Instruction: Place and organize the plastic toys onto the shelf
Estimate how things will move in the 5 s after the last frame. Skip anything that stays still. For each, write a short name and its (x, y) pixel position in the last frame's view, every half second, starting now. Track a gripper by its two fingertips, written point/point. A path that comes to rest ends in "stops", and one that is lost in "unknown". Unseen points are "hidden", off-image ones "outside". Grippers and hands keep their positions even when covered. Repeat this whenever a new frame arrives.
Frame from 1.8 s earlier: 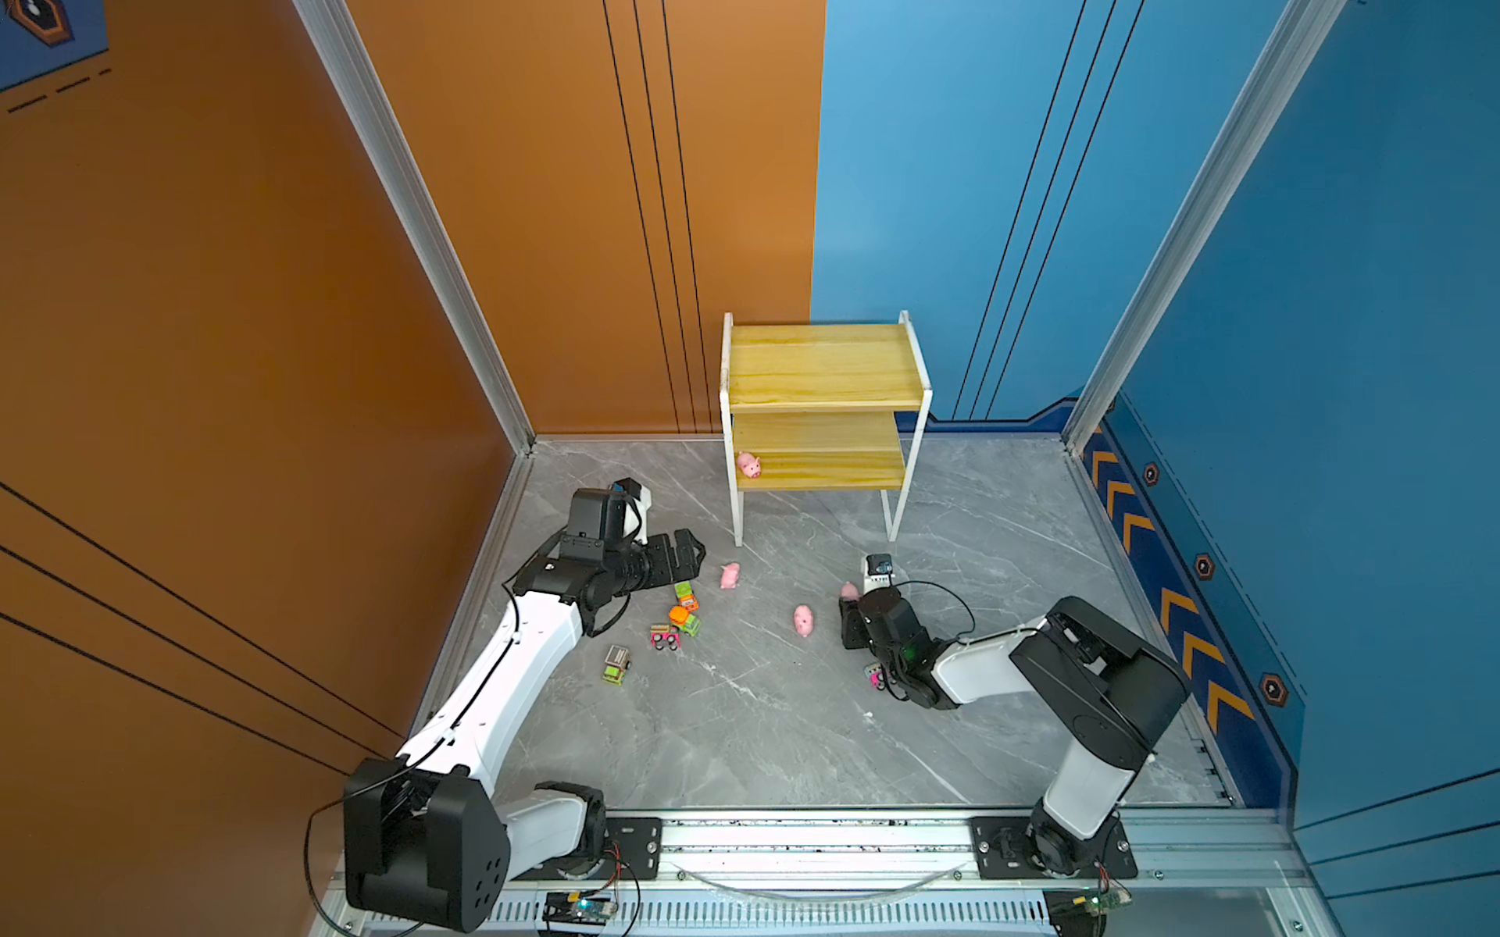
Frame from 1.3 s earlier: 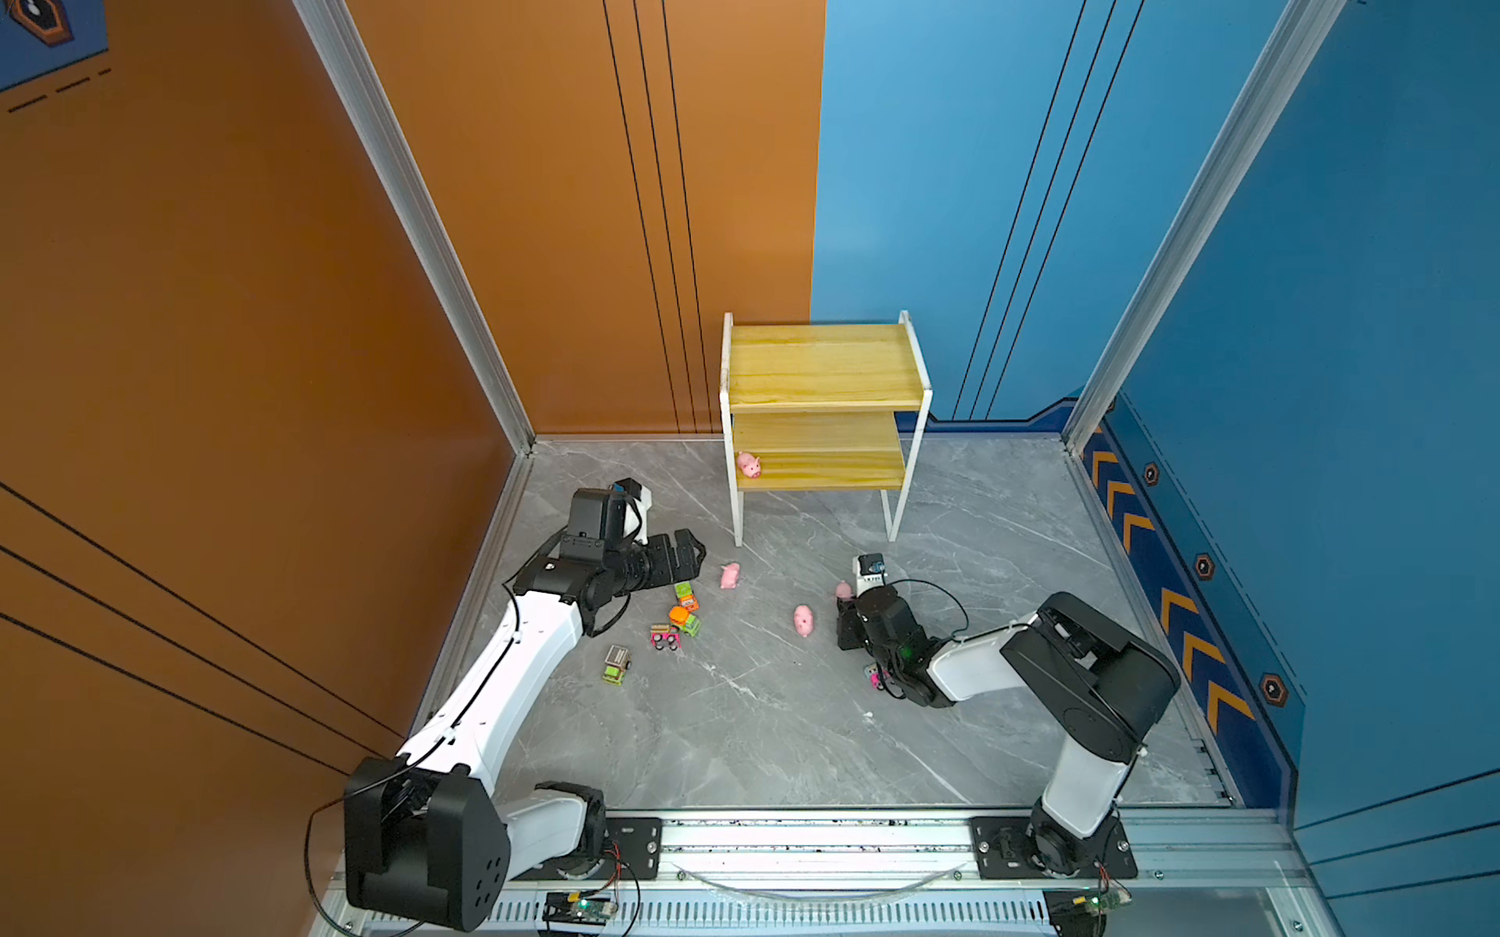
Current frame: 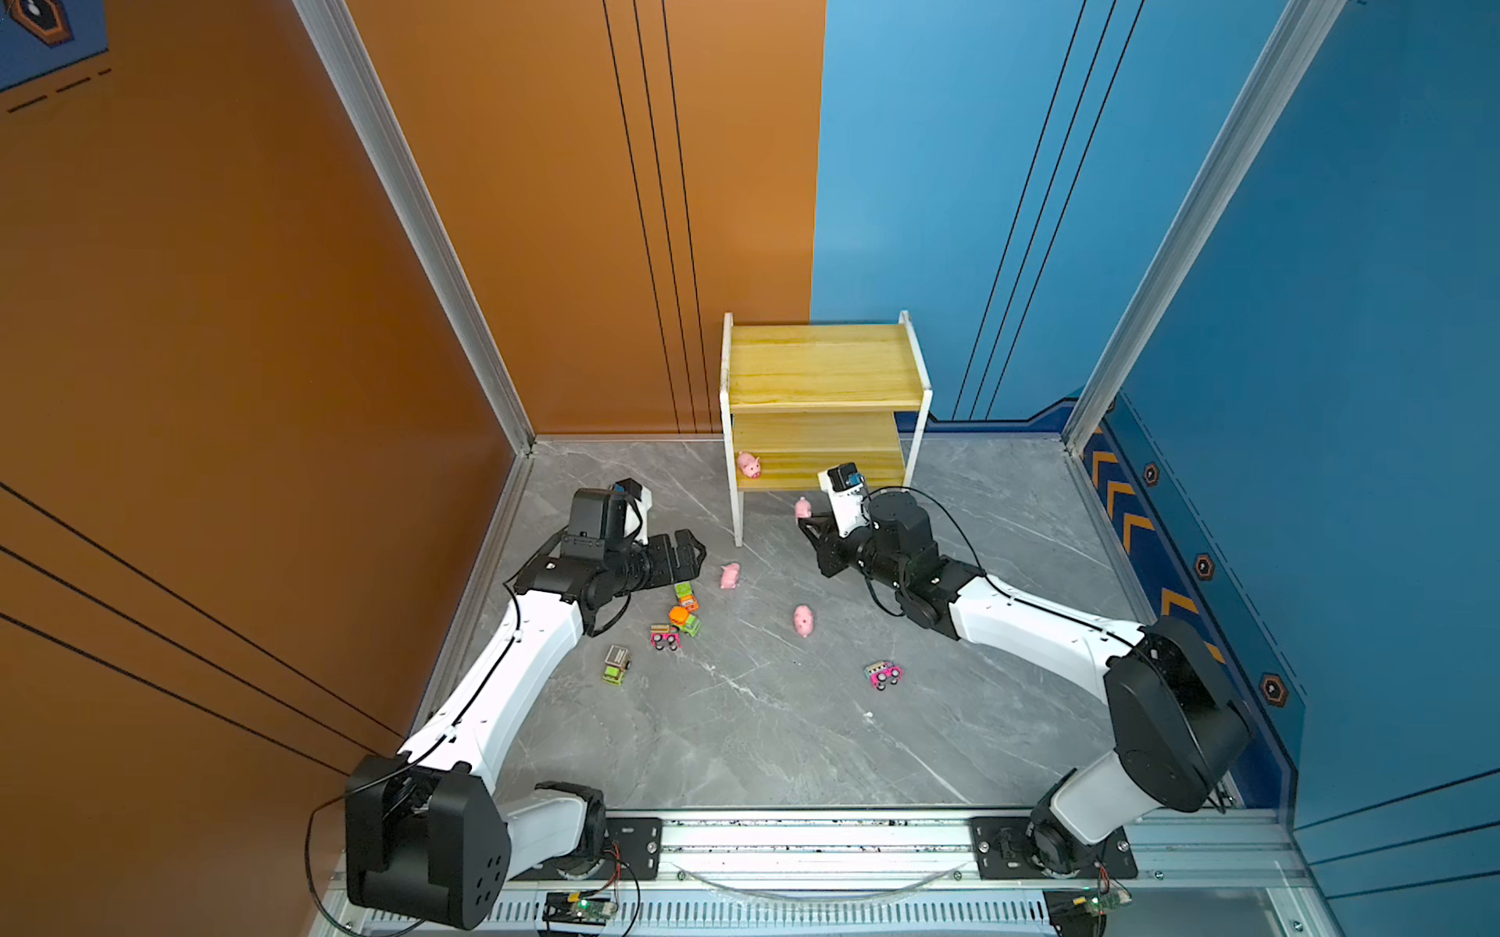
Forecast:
pink toy pig: (802, 508) (780, 482) (781, 469) stops
robot's left gripper: (651, 564)/(705, 552) (652, 564)/(705, 552) (653, 563)/(706, 551) (653, 563)/(706, 550) (653, 563)/(706, 551) (653, 563)/(706, 550) (653, 563)/(706, 550) (655, 563)/(709, 552) (674, 578)/(730, 578) stops
robot's right gripper: (800, 522)/(807, 519) (776, 493)/(782, 490) (774, 485)/(781, 482) (779, 468)/(786, 466) (775, 467)/(785, 464) (772, 468)/(788, 462) (791, 482)/(815, 473) (813, 576)/(843, 563) (811, 616)/(839, 605) stops

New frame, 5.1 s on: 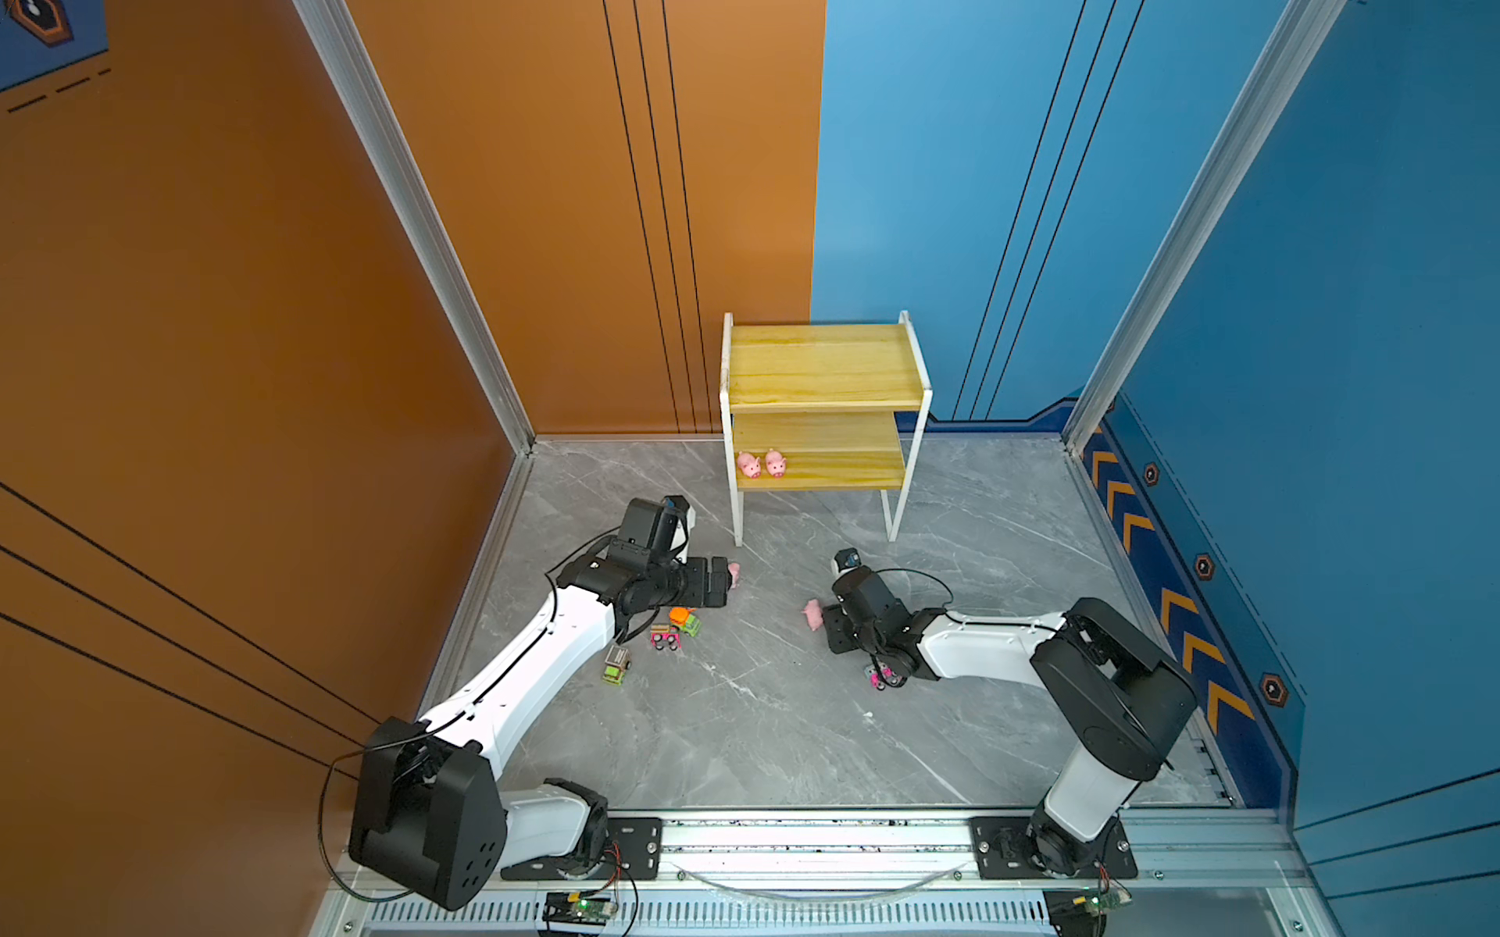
pink toy pig: (813, 614) (816, 611) (816, 611) hidden hidden (850, 602) (862, 600) (862, 600) (860, 597) hidden (853, 595)
robot's right gripper: (824, 618)/(849, 612) (854, 610)/(880, 606) (814, 613)/(839, 604) (805, 617)/(827, 605) (823, 613)/(833, 608) (843, 609)/(854, 610) (867, 596)/(883, 604) (889, 605)/(905, 609) (866, 612)/(879, 614) (821, 608)/(835, 608) (849, 574)/(879, 559)

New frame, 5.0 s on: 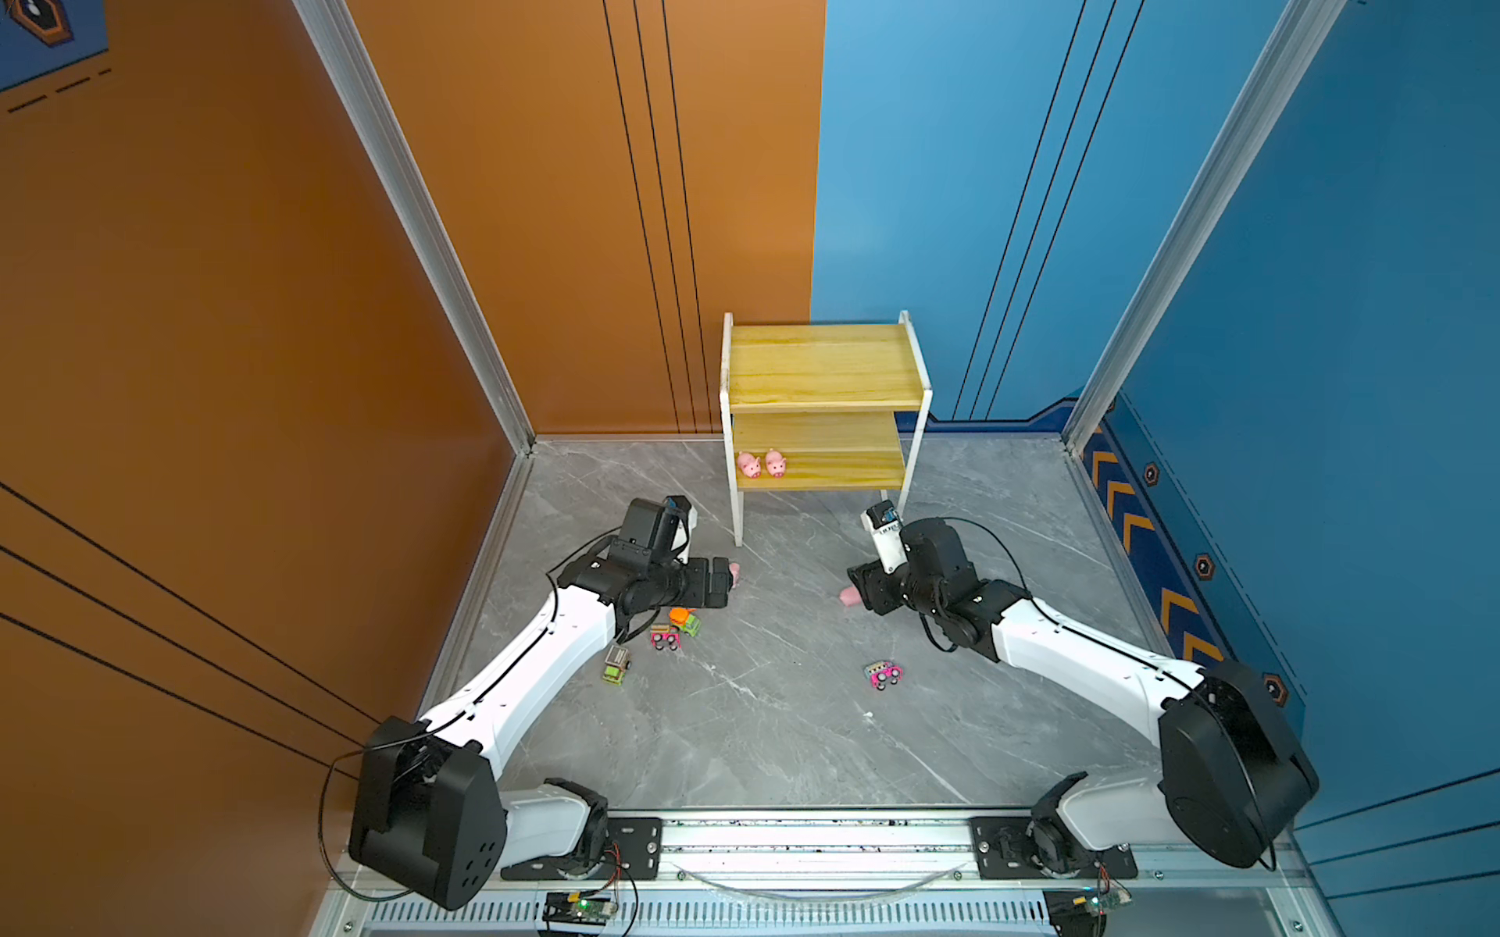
robot's right gripper: (849, 574)/(879, 559) (853, 605)/(876, 573) (850, 605)/(868, 572) (846, 604)/(861, 573) (846, 604)/(858, 579) (854, 598)/(862, 585) (865, 601)/(878, 592) (885, 595)/(902, 588) (893, 583)/(909, 581) stops

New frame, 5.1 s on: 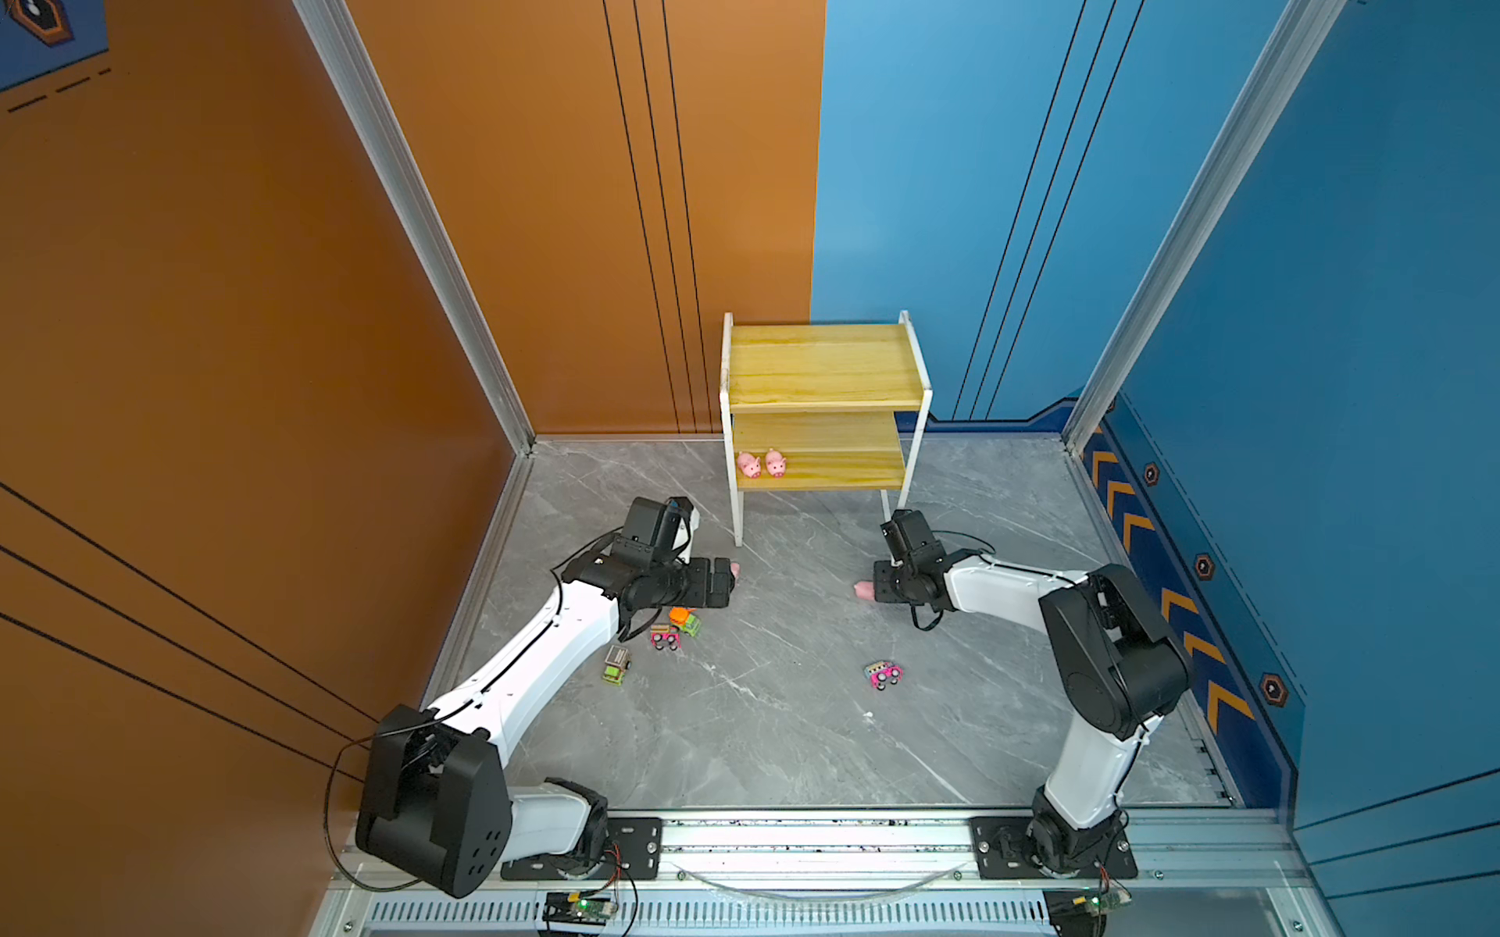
pink toy pig: (867, 590) (859, 590) (858, 590) (858, 590) (858, 590) (855, 589) (850, 588) (846, 588) (838, 590) (834, 589) (832, 573)
robot's right gripper: (882, 582)/(897, 583) (875, 591)/(890, 590) (876, 598)/(894, 596) (855, 602)/(885, 592) (848, 599)/(874, 588) (847, 604)/(868, 594) (844, 598)/(863, 587) (841, 595)/(858, 585) (836, 599)/(850, 589) (831, 598)/(841, 592) (830, 584)/(838, 579)

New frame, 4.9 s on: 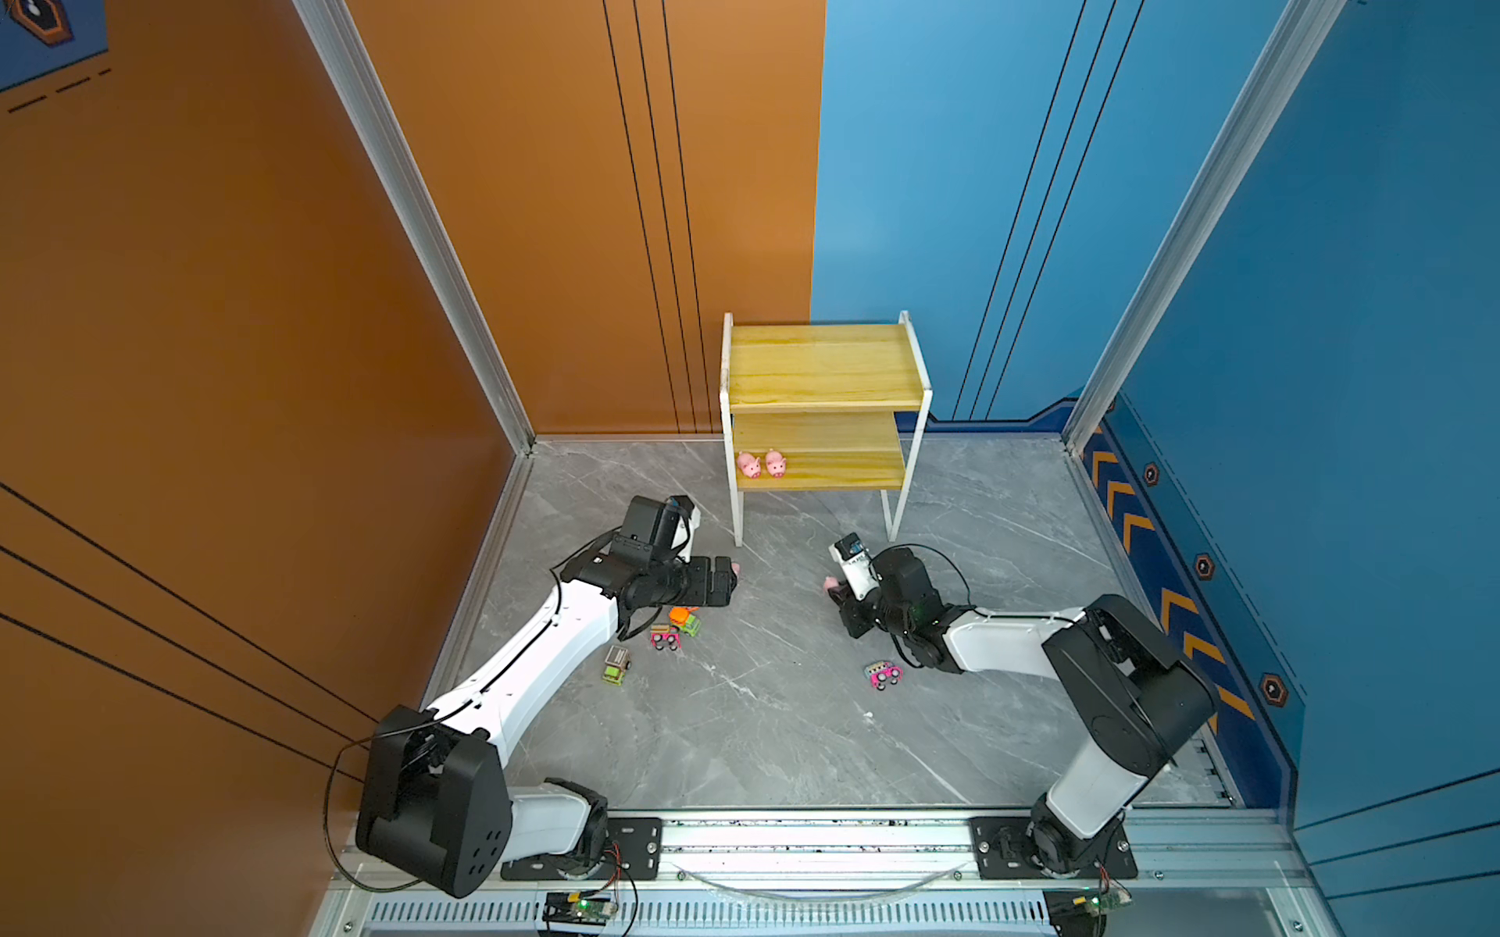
pink toy pig: (834, 586) (824, 523) (818, 470) (813, 461) hidden hidden hidden (806, 457) stops
robot's right gripper: (830, 593)/(838, 587) (818, 523)/(828, 520) (813, 479)/(824, 478) (807, 469)/(819, 469) (805, 461)/(817, 461) (801, 461)/(815, 461) (797, 457)/(824, 457) (814, 452)/(847, 451) (783, 550)/(815, 542) (818, 581)/(848, 573) (846, 611)/(874, 601)

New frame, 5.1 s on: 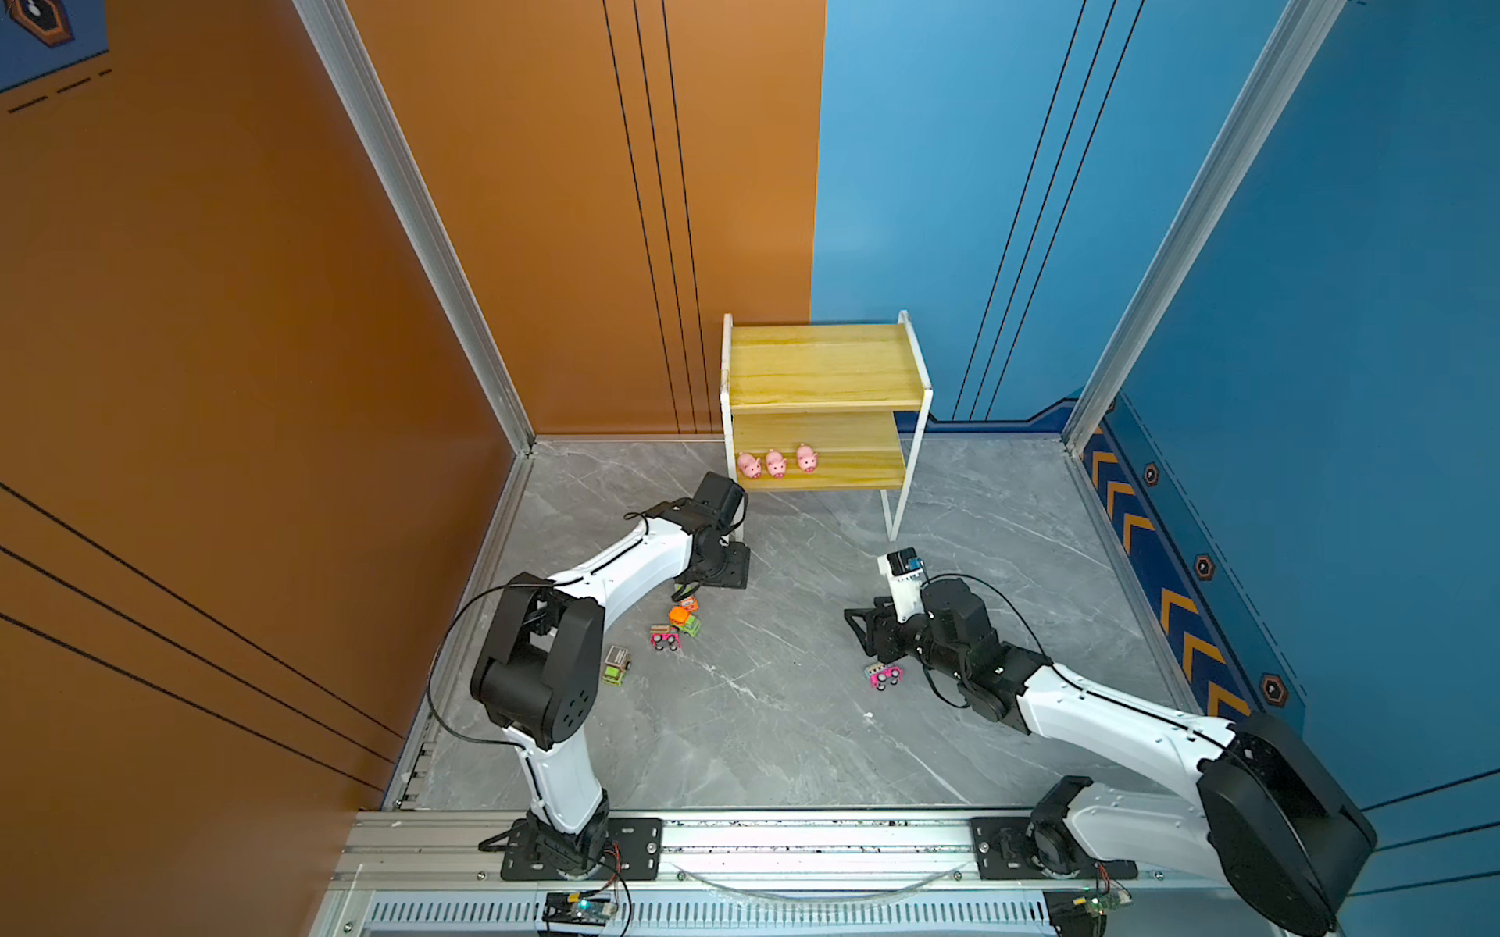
robot's left gripper: (703, 572)/(741, 575) (714, 569)/(740, 572) (720, 573)/(738, 574) (730, 571)/(746, 573) (748, 574)/(763, 577) (759, 580)/(776, 583) (735, 574)/(776, 581) (736, 573)/(776, 569) (734, 565)/(764, 560) (735, 562)/(755, 558) (752, 569)/(767, 570)

